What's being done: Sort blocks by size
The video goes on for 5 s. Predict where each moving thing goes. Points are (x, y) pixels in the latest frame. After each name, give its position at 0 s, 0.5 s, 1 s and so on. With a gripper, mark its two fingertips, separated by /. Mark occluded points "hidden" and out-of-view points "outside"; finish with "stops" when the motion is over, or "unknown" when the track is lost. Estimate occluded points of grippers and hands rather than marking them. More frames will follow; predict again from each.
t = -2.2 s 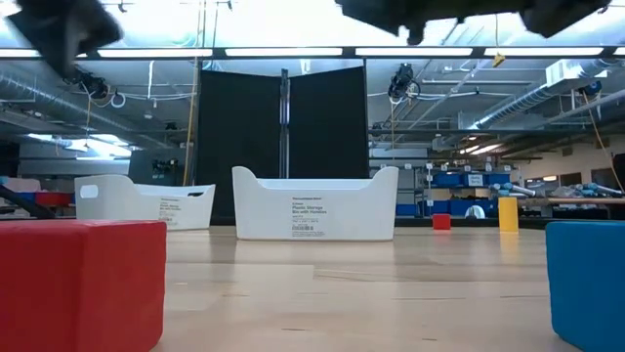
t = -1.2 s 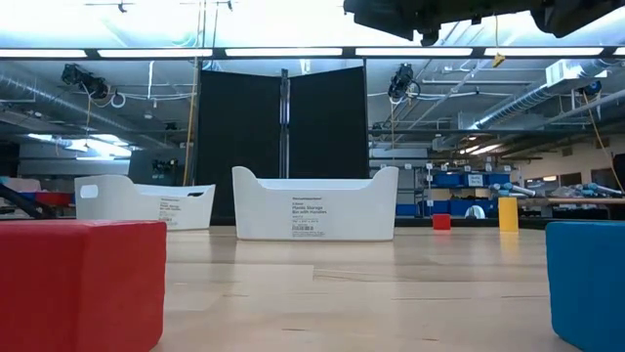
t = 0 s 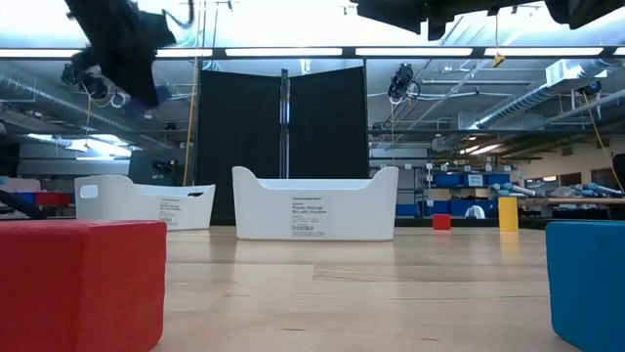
blue block: (601, 287) (601, 287) (601, 287) (601, 287) (601, 287) (593, 287) (535, 274) (389, 215) (244, 156) (156, 121) hidden
dark purple block: (146, 101) (156, 158) hidden hidden hidden hidden hidden hidden hidden hidden hidden
robot's left gripper: (151, 107)/(155, 107) (153, 164)/(158, 164) (174, 156)/(188, 151) (204, 101)/(208, 89) (204, 82)/(207, 67) (201, 73)/(203, 56) (201, 68)/(204, 52) outside outside outside outside
robot's right gripper: outside/(358, 11) outside (361, 8)/(362, 26) outside/(431, 25) outside/(548, 150) outside outside/(583, 292) (279, 105)/(277, 107) (168, 107)/(178, 111) (154, 139)/(173, 143) (153, 107)/(174, 113)

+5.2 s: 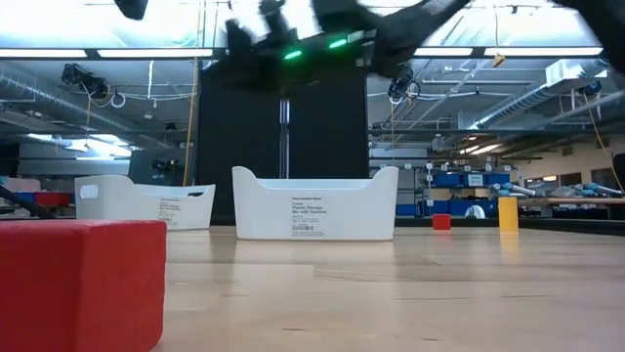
large red block: (76, 288) (76, 288) (76, 288) (76, 288) (96, 272) (197, 192) (308, 99) (304, 158) hidden hidden hidden
white plastic bin: (314, 206) (314, 206) (314, 206) (314, 206) (314, 206) (314, 206) (314, 206) (314, 206) (312, 206) (268, 196) (190, 195)
robot's left gripper: outside (182, 50)/(130, 7) (121, 127)/outside (129, 286)/outside (178, 301)/outside (194, 331)/outside (312, 120)/(315, 117) (303, 172)/(308, 168) (279, 194)/(276, 171) (177, 184)/(128, 127) (134, 183)/(53, 152)
robot's right gripper: (203, 73)/(218, 80) (356, 45)/(365, 53) (378, 46)/(384, 55) (380, 32)/(385, 43) (381, 27)/(387, 39) (382, 30)/(388, 40) (383, 39)/(389, 47) (428, 82)/(422, 89) (560, 68)/(527, 91) (539, 25)/(504, 58) (476, 5)/(456, 38)

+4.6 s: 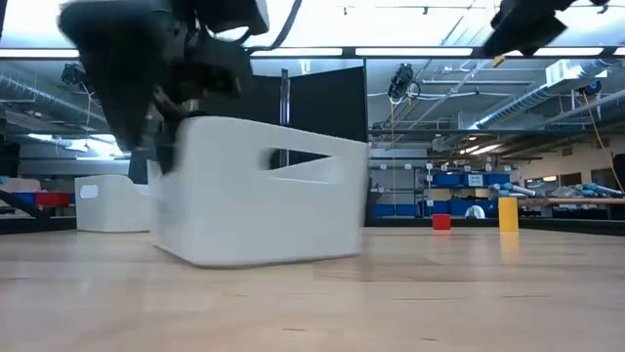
white plastic bin: (257, 194) (173, 196) (150, 192) (128, 189) (119, 188) stops
robot's left gripper: (172, 189)/(129, 156) (107, 177)/outside outside outside outside outside outside (352, 96)/(360, 47) (308, 142)/(308, 102) (306, 137)/(286, 95) (340, 46)/outside
robot's right gripper: (516, 25)/(488, 56) (475, 3)/(455, 36) (468, 11)/(448, 38) (469, 13)/(447, 37) (477, 7)/(453, 33) (478, 7)/(453, 33) (473, 9)/(451, 33) (473, 10)/(450, 33) (471, 6)/(448, 29) outside/(442, 17) outside

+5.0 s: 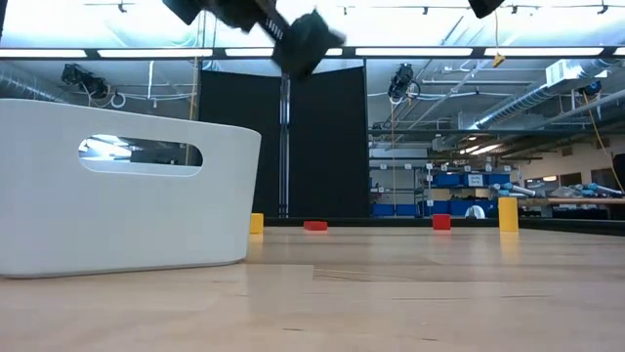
robot's left gripper: (340, 46)/outside outside outside outside outside outside outside outside outside outside outside

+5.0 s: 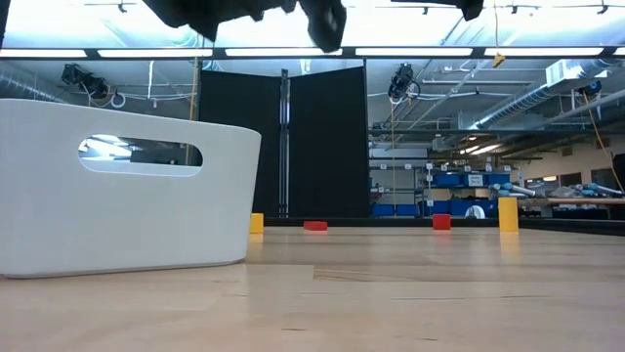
tall yellow cylinder: (508, 214) (508, 214) (508, 214) (508, 214) (508, 214) (508, 214) (504, 214) (485, 209) (363, 132) (229, 128) (183, 159)
robot's left gripper: outside (339, 98)/(340, 91) (259, 157)/(263, 153) (259, 172)/(267, 170) (263, 166)/(271, 159) (249, 106)/(253, 92) (229, 42)/(227, 22) (195, 9)/outside (188, 3)/outside outside outside
robot's right gripper: outside outside (374, 38)/(382, 48) (407, 123)/(417, 123) (469, 183)/(499, 179) (486, 203)/(524, 198) (499, 219)/(525, 218) (478, 216)/(492, 218) (351, 124)/(361, 131) (208, 127)/(218, 135) (160, 150)/(182, 165)

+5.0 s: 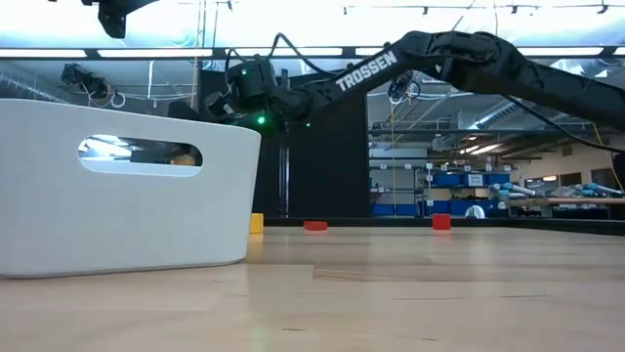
small yellow block: (254, 223) (254, 223) (254, 223) (255, 220) (258, 206) (261, 198) hidden hidden hidden hidden hidden
robot's left gripper: outside (187, 56)/(187, 43) (241, 160)/(240, 159) (252, 204)/(243, 205) (252, 230)/(248, 232) (258, 149)/(250, 145) (149, 129)/(116, 117) (189, 145)/(109, 107) (239, 83)/(194, 35) (234, 66)/(189, 5) outside
robot's right gripper: (160, 150)/(182, 165) (229, 111)/(252, 124) (344, 65)/(361, 77) (375, 70)/(390, 81) (374, 67)/(388, 79) (377, 59)/(387, 72) (445, 63)/(435, 90) outside outside outside outside

